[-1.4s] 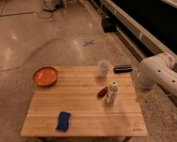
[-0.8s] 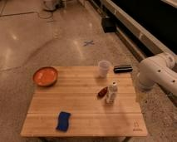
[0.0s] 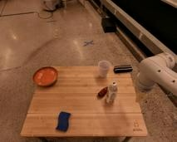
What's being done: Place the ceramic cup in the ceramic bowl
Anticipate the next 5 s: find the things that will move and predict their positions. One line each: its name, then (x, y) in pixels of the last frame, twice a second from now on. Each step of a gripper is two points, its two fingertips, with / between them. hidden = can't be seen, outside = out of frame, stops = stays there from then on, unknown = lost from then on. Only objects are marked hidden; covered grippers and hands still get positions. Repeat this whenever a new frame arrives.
translucent plastic cup: (104, 69) (104, 69) (104, 69) (104, 69) (104, 69) (104, 69) (104, 69) (104, 69) (104, 69) (101, 69) (96, 69)
robot's right gripper: (136, 101)/(132, 84) (136, 101)/(132, 84) (136, 100)/(132, 84) (129, 93)/(125, 78) (121, 84)/(116, 70) (115, 78)/(109, 65) (109, 76)/(104, 64) (107, 76)/(102, 65) (105, 77)/(102, 69) (102, 74)/(101, 73) (99, 70)/(98, 69)

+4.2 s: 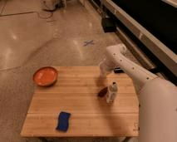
translucent plastic cup: (105, 69) (99, 69) (93, 69) (88, 69) (84, 70) (80, 70) (69, 68) (59, 67) (52, 66) (47, 67) (45, 69)
robot's right gripper: (103, 76)/(101, 71) (101, 73)/(101, 72) (96, 71)/(96, 70) (91, 75)/(90, 74) (91, 76)/(90, 75) (86, 75)/(85, 74) (72, 72)/(71, 71) (64, 70)/(63, 70) (55, 70)/(54, 69) (51, 71)/(50, 70) (49, 73)/(47, 72)

